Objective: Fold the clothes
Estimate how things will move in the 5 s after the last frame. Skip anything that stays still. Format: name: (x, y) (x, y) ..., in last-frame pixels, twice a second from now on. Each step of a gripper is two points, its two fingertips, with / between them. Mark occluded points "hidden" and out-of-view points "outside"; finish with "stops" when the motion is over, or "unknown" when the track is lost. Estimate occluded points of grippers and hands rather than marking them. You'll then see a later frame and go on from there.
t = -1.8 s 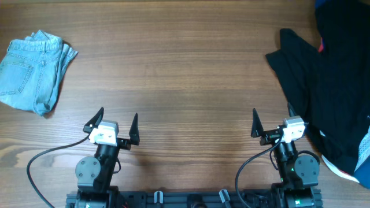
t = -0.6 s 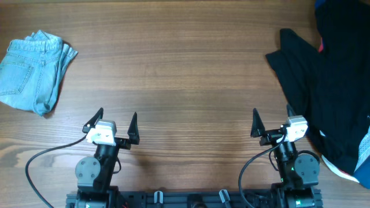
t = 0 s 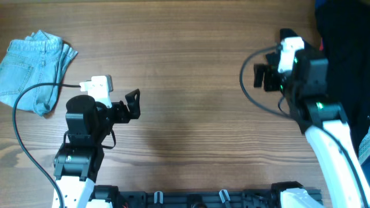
black shorts: (332, 87) (332, 87) (332, 87) (330, 87) (323, 86) (300, 80) (276, 73) (257, 68) (251, 68) (245, 68) (219, 69)
robot's left gripper: (108, 92)/(137, 91) (110, 91)/(138, 89) (110, 91)/(138, 89) (110, 88)/(137, 85) (110, 90)/(138, 87) (110, 90)/(138, 87) (110, 90)/(138, 87) (159, 87)/(181, 88) (196, 112)/(216, 119) (212, 111)/(212, 111) (103, 56)/(121, 44)
robot's right gripper: (256, 66)/(288, 63) (272, 81)/(298, 80) (286, 78)/(287, 78) (234, 42)/(237, 40) (273, 87)/(281, 86) (233, 29)/(233, 29) (223, 32)/(251, 29) (252, 55)/(276, 51) (265, 50)/(292, 52) (265, 51)/(292, 55) (265, 52)/(292, 55)

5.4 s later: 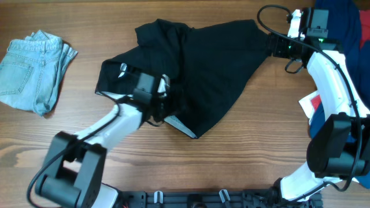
black shorts: (188, 70) (175, 81) (152, 101) (147, 106) (152, 104) (156, 105) (156, 105) (161, 102) (167, 103) (168, 105) (171, 104)
robot's left gripper: (172, 111)/(192, 102) (184, 119)/(184, 119) (103, 131)/(104, 130) (102, 131)/(102, 131) (107, 129)/(107, 128) stops
robot's right gripper: (266, 45)/(293, 48) (266, 46)/(293, 50) (200, 44)/(222, 28) (154, 63)/(171, 50) (209, 58)/(213, 58) (203, 34)/(216, 29) (192, 47)/(205, 41) (210, 48)/(210, 48) (262, 70)/(264, 71) (210, 41)/(218, 41) (220, 47)/(229, 48)

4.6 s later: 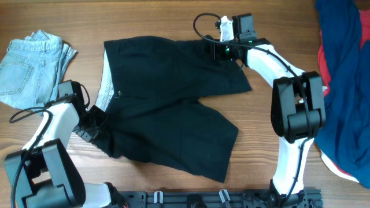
robot's left gripper: (105, 130)/(106, 129) (106, 128)/(108, 126) (88, 93)/(97, 85) (117, 92)/(129, 87) (124, 88)/(124, 88) (120, 77)/(120, 77) (114, 85)/(127, 80) (128, 88)/(133, 86) (115, 76)/(115, 76) (113, 77)/(127, 71) (132, 74)/(132, 74)
robot's right gripper: (203, 50)/(211, 50) (229, 41)/(238, 43) (242, 45)/(256, 47) (212, 100)/(228, 98) (211, 122)/(227, 120) (211, 111)/(227, 112) (226, 100)/(242, 103) (225, 101)/(242, 103) (226, 102)/(242, 105) (228, 90)/(244, 94) (229, 94)/(245, 97)

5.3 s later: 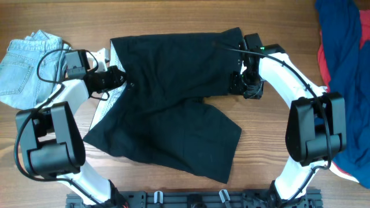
black shorts: (172, 103) (172, 103) (172, 103) (157, 103) (156, 103) (156, 103) (157, 103) (157, 103) (163, 100) (188, 92) (188, 92)
robot's left gripper: (127, 75)/(129, 75) (126, 77)/(133, 75) (121, 74)/(121, 74) (93, 82)/(93, 82) (93, 91)/(95, 91) (77, 104)/(101, 92) (92, 94)/(114, 81) (81, 89)/(105, 75) (83, 92)/(106, 78) (102, 90)/(125, 79) (112, 143)/(131, 124)
robot's right gripper: (230, 94)/(246, 97) (230, 94)/(247, 98) (234, 85)/(251, 89) (226, 76)/(243, 78) (208, 96)/(222, 94) (188, 116)/(200, 112) (220, 97)/(234, 95) (191, 73)/(201, 70) (210, 69)/(222, 67) (234, 52)/(253, 53) (248, 76)/(277, 85)

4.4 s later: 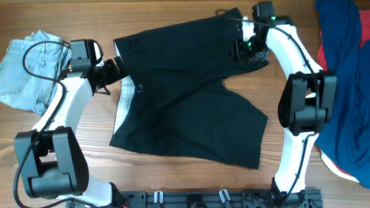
black shorts: (188, 92) (188, 92) (188, 92) (188, 92) (188, 92) (188, 92) (188, 91) (189, 85) (189, 82) (191, 66) (195, 59)
robot's left gripper: (102, 79)/(126, 68) (108, 138)/(129, 119) (121, 150)/(131, 140) (119, 147)/(126, 139) (126, 144)/(126, 143) (126, 144)/(126, 143) (126, 144)/(127, 143) (121, 123)/(121, 122) (121, 122)/(121, 122) (114, 78)/(114, 78) (126, 43)/(126, 43)
robot's right gripper: (230, 57)/(247, 57) (247, 75)/(276, 83) (248, 95)/(277, 105) (245, 106)/(273, 117) (222, 131)/(247, 145) (237, 149)/(250, 175) (243, 149)/(248, 165) (249, 149)/(250, 151) (252, 149)/(252, 149) (265, 72)/(265, 72) (269, 27)/(269, 27)

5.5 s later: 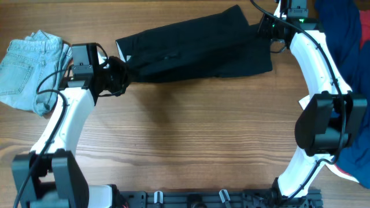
black shorts: (199, 51) (197, 52) (195, 53) (193, 54) (192, 57) (191, 66) (183, 80) (182, 83) stops
robot's left gripper: (136, 70)/(136, 70) (129, 90)/(129, 90) (122, 60)/(122, 60) (111, 59)/(121, 36) (134, 67)/(150, 49) (134, 84)/(152, 68) (117, 102)/(137, 85) stops
robot's right gripper: (265, 27)/(265, 27) (257, 30)/(257, 30) (255, 24)/(255, 24) (240, 15)/(264, 22) (252, 43)/(264, 46) (251, 71)/(257, 72) (250, 80)/(260, 82) (229, 78)/(237, 77) (227, 42)/(240, 44) (241, 71)/(254, 74) (230, 76)/(240, 75)

